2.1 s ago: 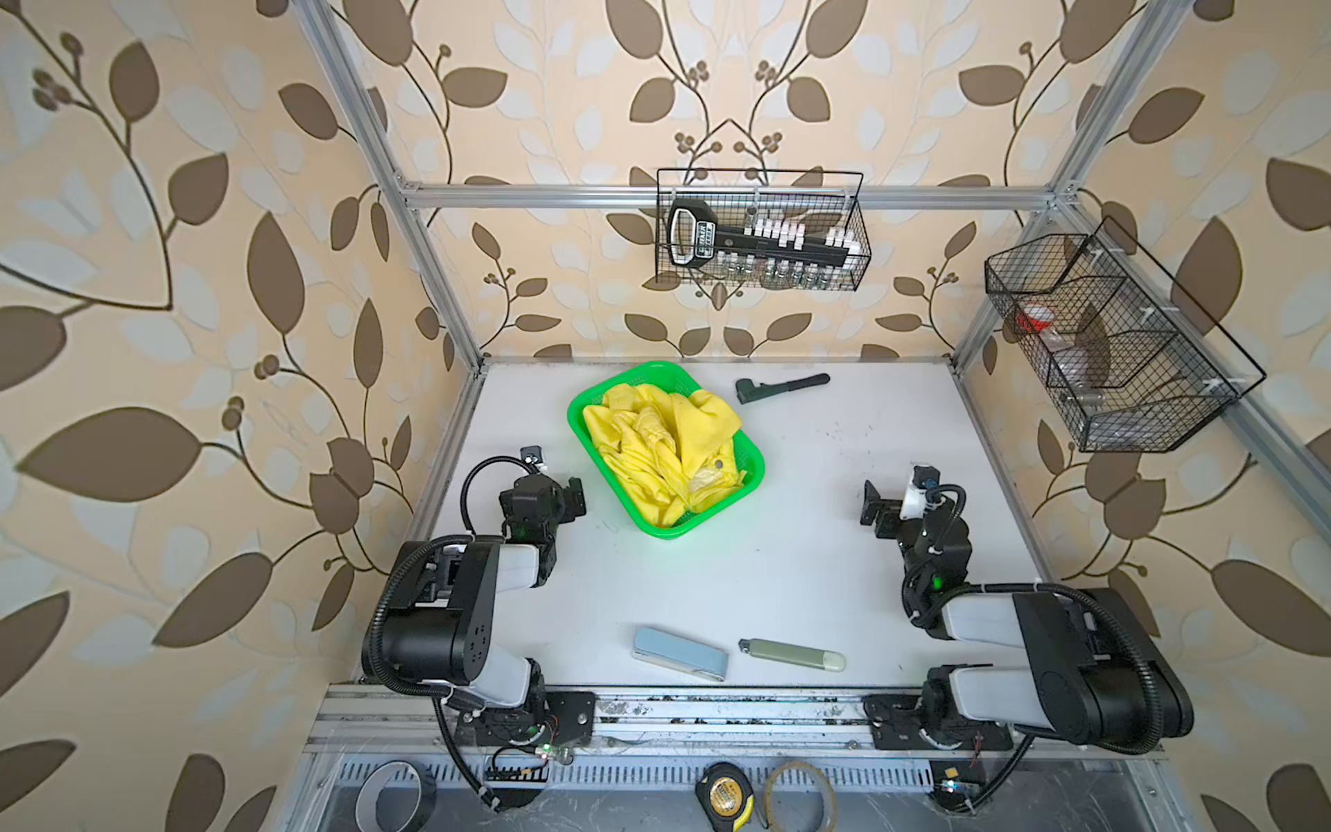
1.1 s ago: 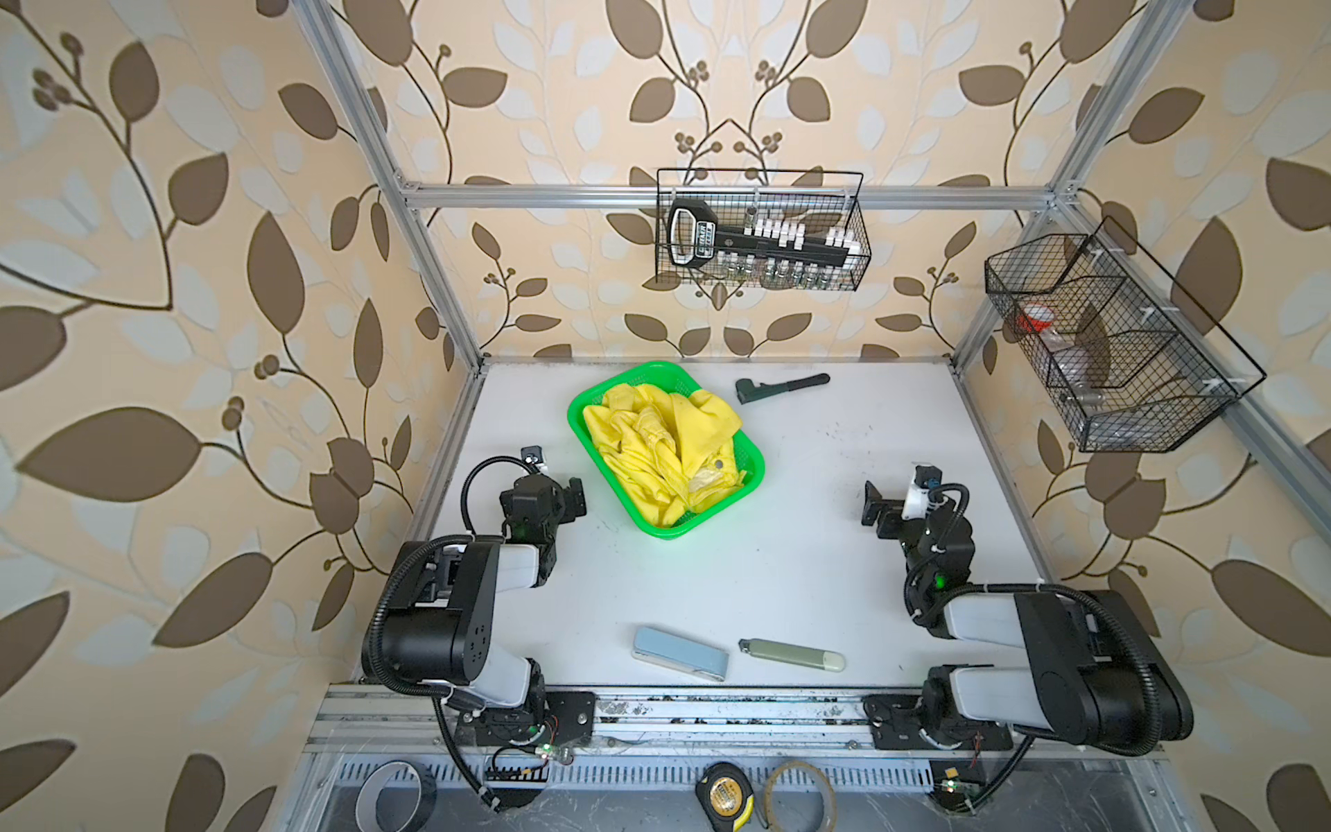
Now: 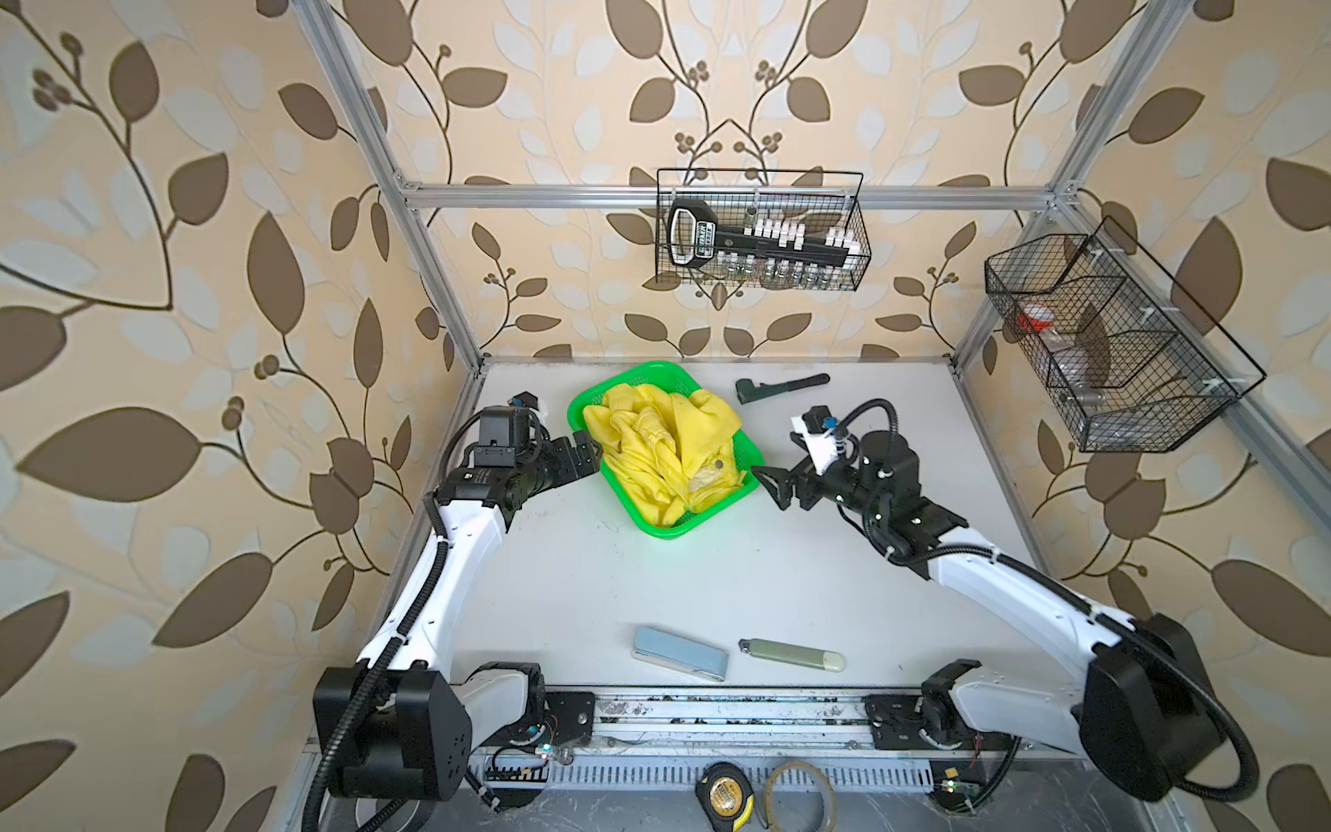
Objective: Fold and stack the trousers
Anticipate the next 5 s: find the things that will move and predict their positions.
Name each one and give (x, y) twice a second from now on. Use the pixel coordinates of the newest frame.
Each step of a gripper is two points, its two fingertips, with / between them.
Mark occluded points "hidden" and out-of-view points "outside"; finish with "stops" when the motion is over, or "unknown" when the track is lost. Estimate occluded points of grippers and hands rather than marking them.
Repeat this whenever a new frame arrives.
yellow trousers: (663, 449) (663, 449) (663, 449) (658, 448) (656, 442) (672, 435) (724, 398) (835, 384) (891, 396) (914, 415) (854, 442)
green plastic basket: (665, 447) (665, 447) (665, 447) (660, 447) (658, 447) (651, 445) (610, 430) (574, 394) (564, 375) stops
robot's left gripper: (554, 465)/(599, 448) (572, 478)/(611, 453) (581, 489)/(618, 463) (587, 501)/(620, 476) (598, 509)/(620, 490) (607, 495)/(612, 490) (594, 485)/(597, 480) (577, 444)/(579, 439) (578, 419)/(579, 414) (580, 418)/(581, 412) (589, 421)/(591, 409)
robot's right gripper: (754, 468)/(790, 438) (675, 462)/(709, 435) (651, 466)/(684, 446) (651, 459)/(655, 456) (663, 416)/(665, 415) (700, 375)/(702, 374) (769, 320)/(771, 319) (893, 294)/(896, 293) (1009, 322)/(1013, 321) (1088, 328)/(1093, 328) (974, 327)/(978, 326)

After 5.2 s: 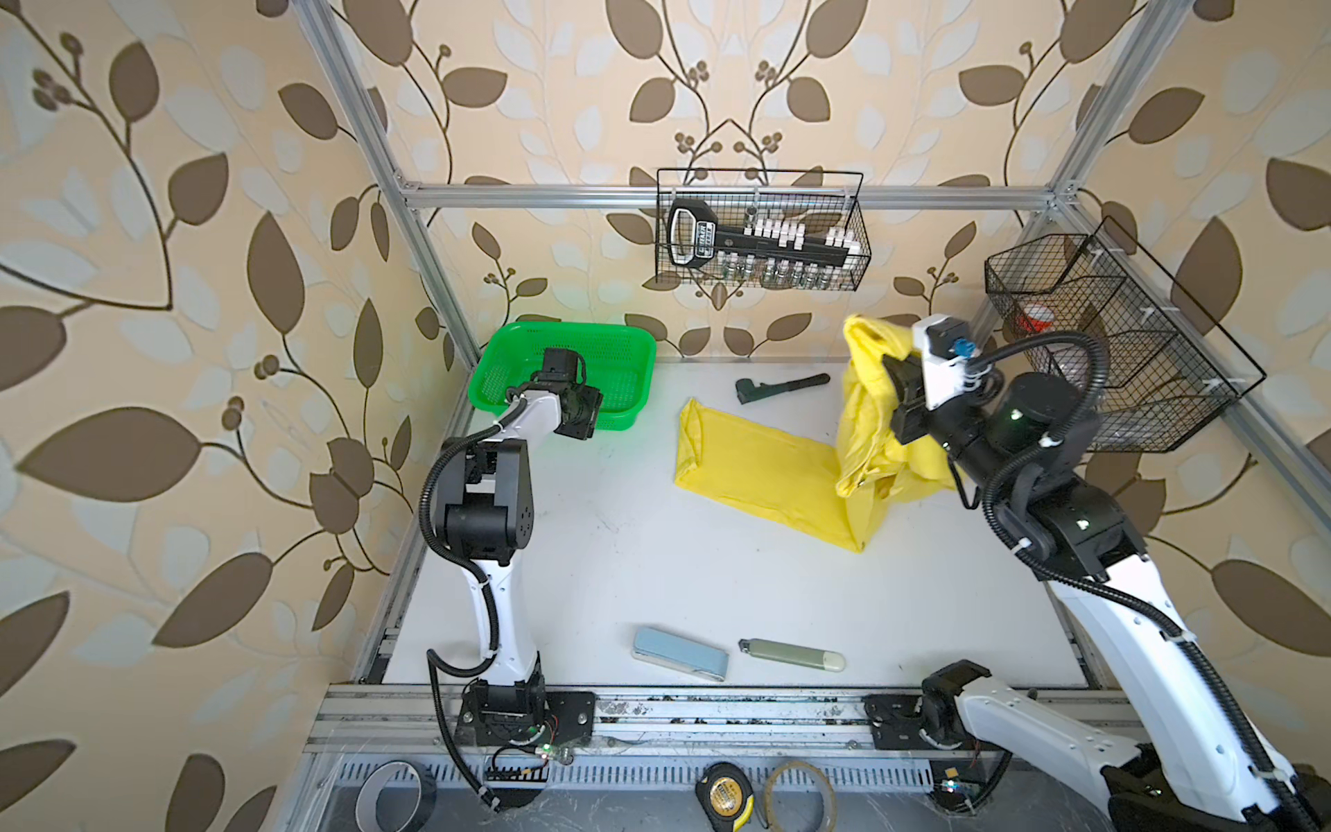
yellow trousers: (832, 451) (757, 481) (757, 490) (757, 495) (757, 499) (760, 499) (784, 489) (791, 478) (771, 489) (758, 499) (752, 499)
robot's left gripper: (591, 424)/(596, 404) (583, 428)/(603, 389) (624, 476)/(661, 447) (645, 493)/(684, 472) (645, 480)/(685, 464) (649, 477)/(675, 470) (656, 476)/(658, 476) (508, 453)/(509, 453) (499, 484)/(500, 484) (523, 500)/(549, 488) (545, 496)/(577, 467)
robot's right gripper: (887, 356)/(890, 354) (755, 447)/(756, 446) (802, 474)/(812, 470) (833, 494)/(864, 492) (789, 508)/(823, 506) (789, 522)/(794, 520) (851, 460)/(853, 460) (932, 385)/(935, 384) (918, 412)/(921, 411) (899, 467)/(901, 466) (907, 497)/(910, 496)

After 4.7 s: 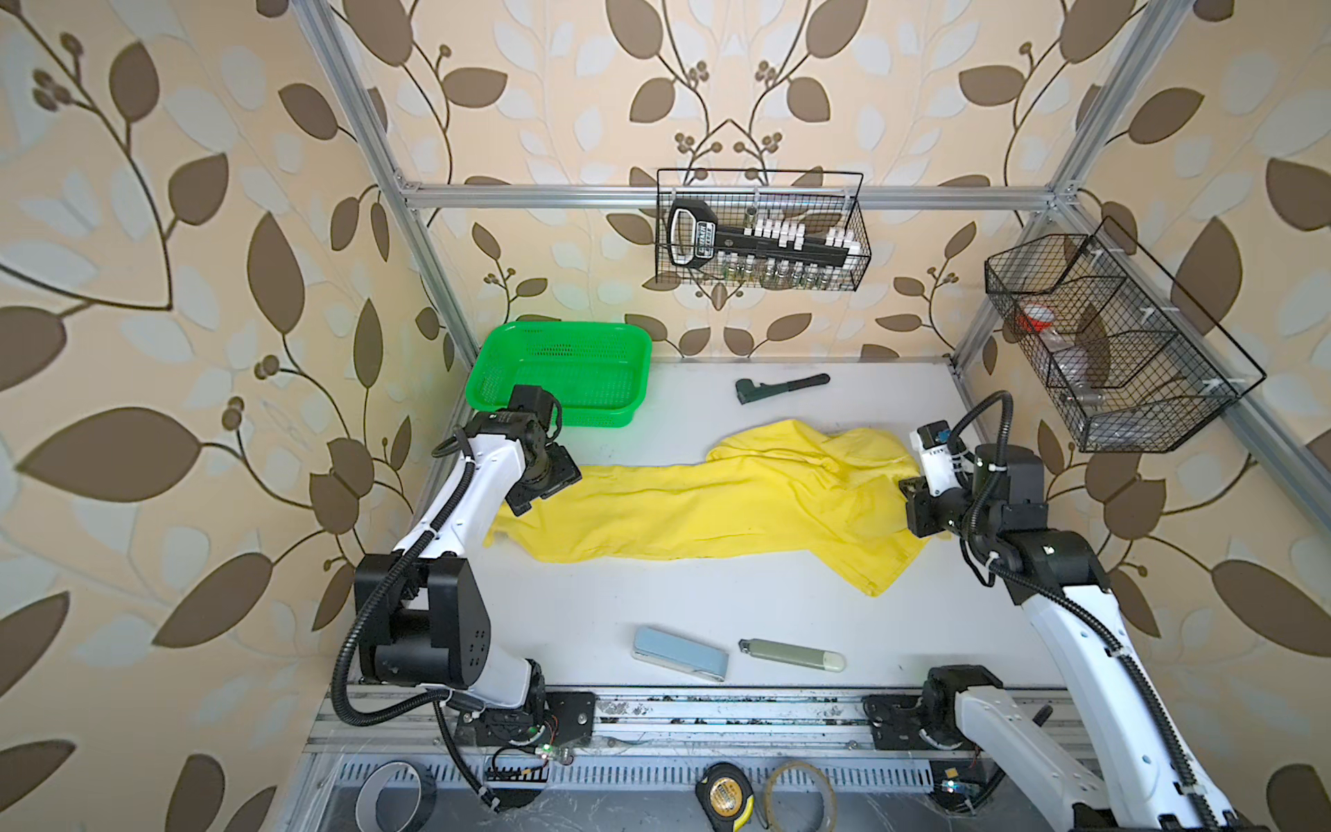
yellow trousers: (753, 499) (751, 499) (749, 499) (749, 499) (750, 499) (756, 497) (725, 487) (713, 485) (711, 485) (713, 485) (722, 485)
robot's left gripper: (532, 502)/(568, 481) (574, 485)/(601, 454) (611, 503)/(640, 476) (615, 542)/(649, 520) (634, 534)/(640, 531) (630, 502)/(631, 502) (572, 442)/(573, 442) (571, 444)/(571, 443) (574, 448)/(574, 448) (568, 452)/(568, 452) (543, 429)/(544, 429)
robot's right gripper: (899, 484)/(901, 483) (905, 501)/(908, 500) (895, 485)/(898, 485) (875, 462)/(877, 462) (881, 471)/(883, 471) (885, 463)/(888, 462) (850, 439)/(870, 431) (851, 468)/(882, 450) (828, 549)/(852, 518) (852, 515)/(853, 514) (868, 469)/(869, 468)

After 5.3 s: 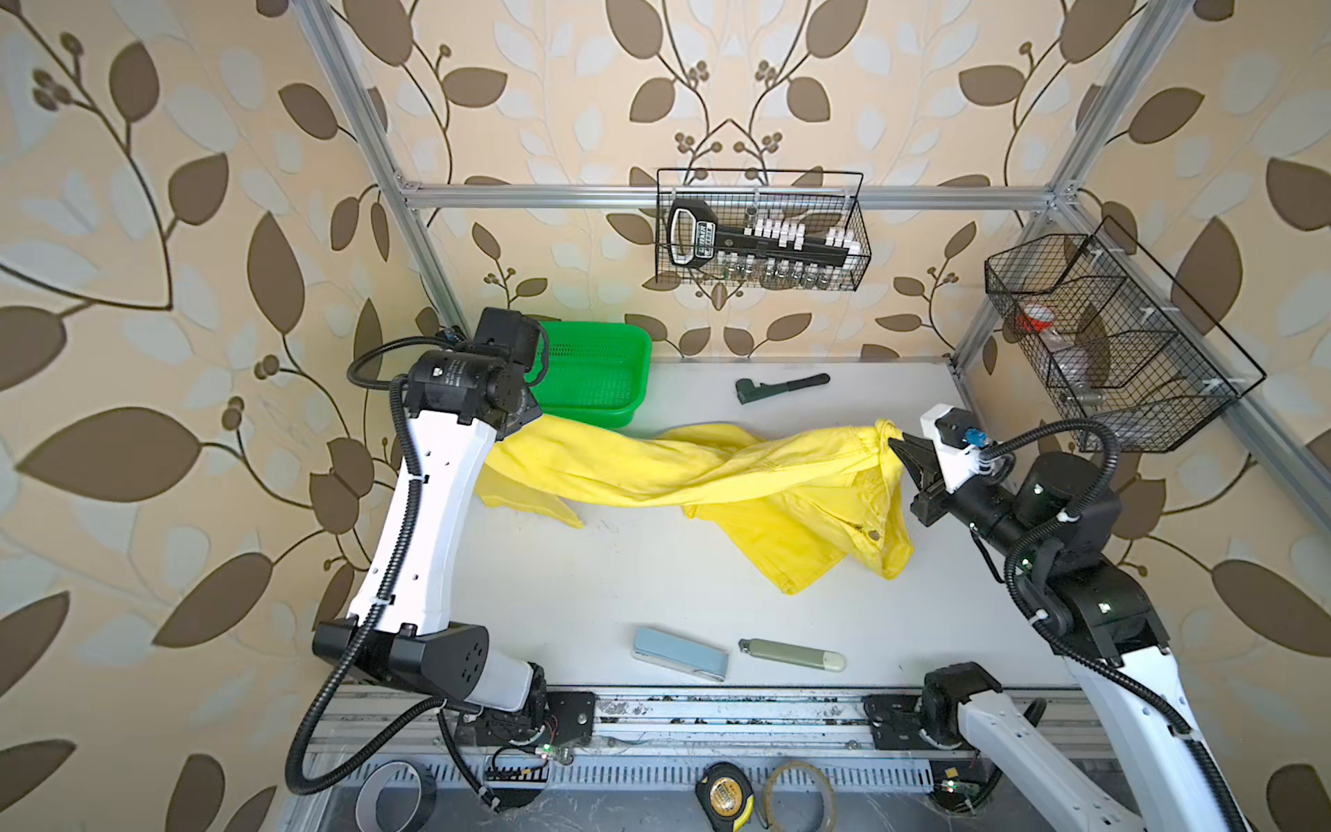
yellow trousers: (728, 485) (737, 493) (745, 499) (745, 499) (745, 499) (745, 499) (740, 498) (731, 499) (714, 501) (697, 501) (691, 501)
robot's left gripper: (492, 419)/(493, 419) (551, 454)/(552, 454) (578, 470)/(582, 469) (565, 486)/(596, 475) (532, 562)/(570, 545) (534, 557)/(560, 545) (532, 520)/(534, 519) (441, 458)/(443, 457) (471, 464)/(491, 454) (582, 474)/(615, 459) (677, 513)/(710, 500)
robot's right gripper: (891, 439)/(892, 438) (900, 441)/(901, 440) (883, 438)/(885, 438) (867, 436)/(868, 436) (861, 428)/(884, 423) (856, 457)/(885, 454) (845, 518)/(873, 520) (864, 517)/(895, 522) (850, 523)/(880, 506) (858, 587)/(882, 555) (863, 567)/(869, 559)

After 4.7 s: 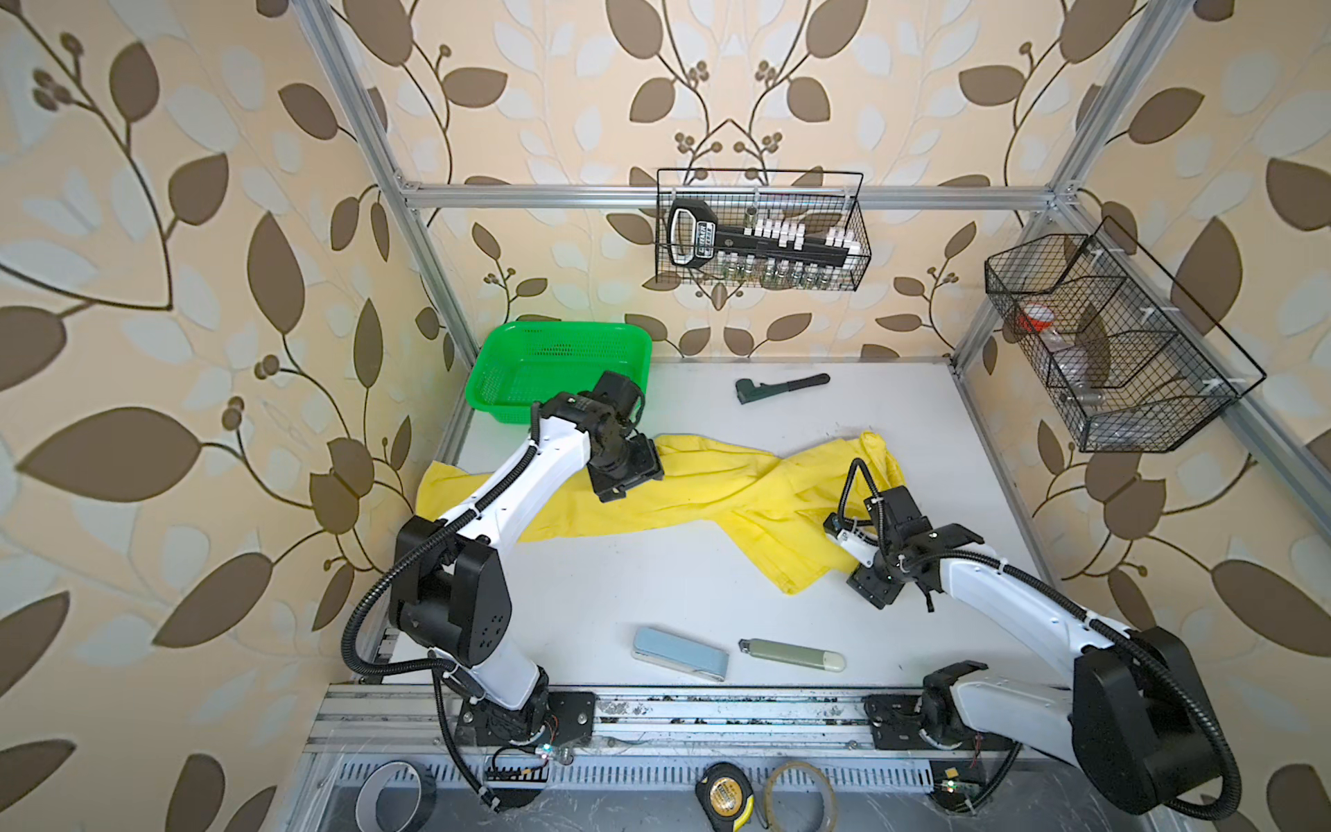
robot's left gripper: (627, 491)/(660, 476) (704, 527)/(737, 513) (757, 574)/(787, 562) (777, 570)/(793, 566) (735, 560)/(736, 559) (529, 498)/(530, 498) (429, 469)/(430, 469) (436, 524)/(437, 523) (426, 527)/(427, 527) (437, 519)/(437, 519) (448, 518)/(449, 518)
robot's right gripper: (857, 588)/(878, 556) (865, 554)/(867, 553) (863, 540)/(864, 540) (865, 536)/(866, 536) (885, 512)/(885, 512) (906, 499)/(907, 498) (939, 446)/(941, 445) (927, 515)/(930, 513) (888, 537)/(901, 526) (884, 486)/(921, 489) (938, 550)/(973, 581)

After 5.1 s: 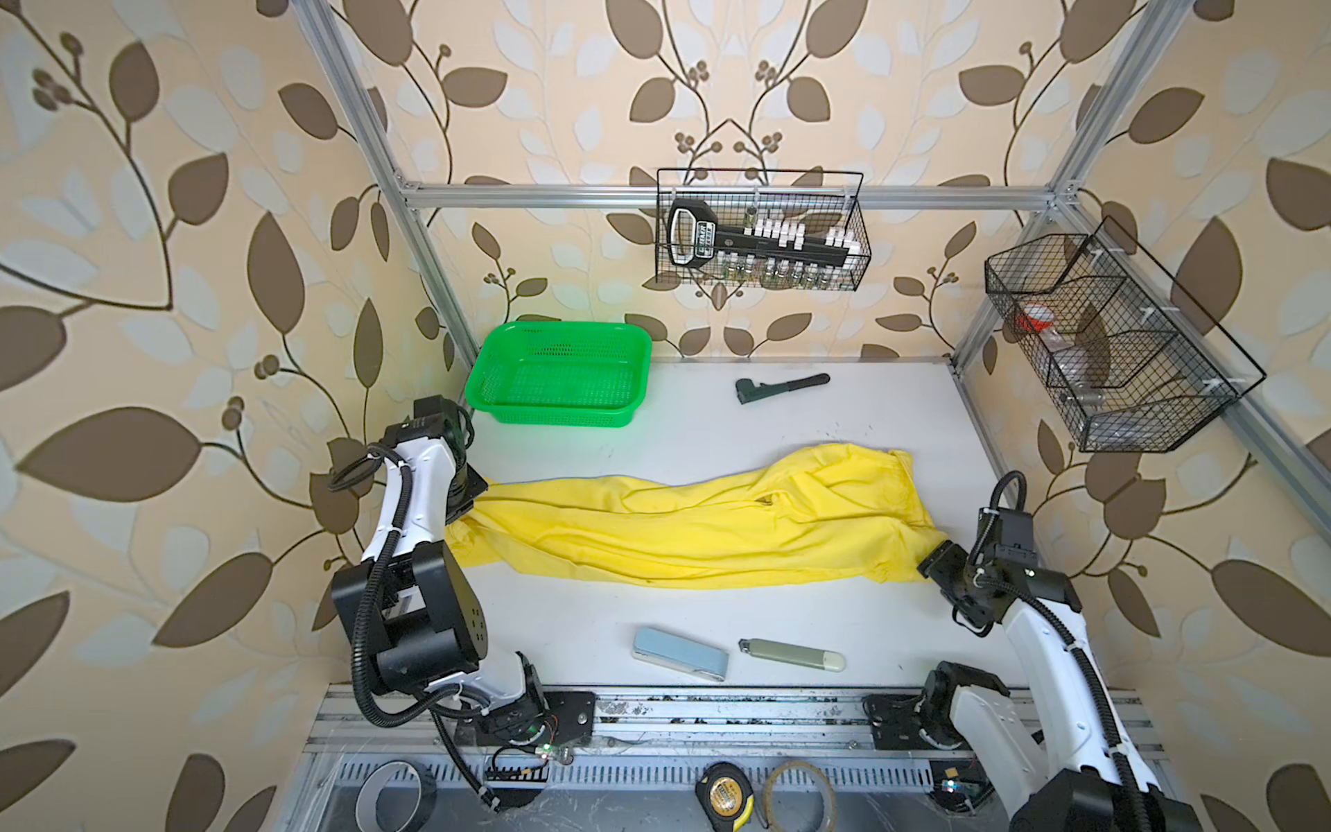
yellow trousers: (707, 522) (707, 518) (700, 509) (682, 494) (675, 480) (667, 455) (675, 456) (716, 513) (727, 532) (732, 543) (732, 543)
robot's left gripper: (449, 518)/(450, 517) (450, 518)/(451, 517) (439, 495)/(439, 494) (398, 453)/(399, 453) (387, 480)/(387, 480) (388, 463)/(389, 462) (420, 490)/(421, 489) (431, 535)/(432, 534) (436, 557)/(439, 554) (422, 564)/(450, 529) (508, 535)/(541, 505)
robot's right gripper: (924, 565)/(956, 597) (937, 572)/(937, 573) (1001, 481)/(1002, 482) (974, 463)/(975, 464) (927, 424)/(928, 424) (907, 340)/(908, 340) (918, 397)/(919, 398) (976, 513)/(977, 514) (994, 544)/(1002, 549) (962, 510)/(992, 529) (848, 489)/(876, 500)

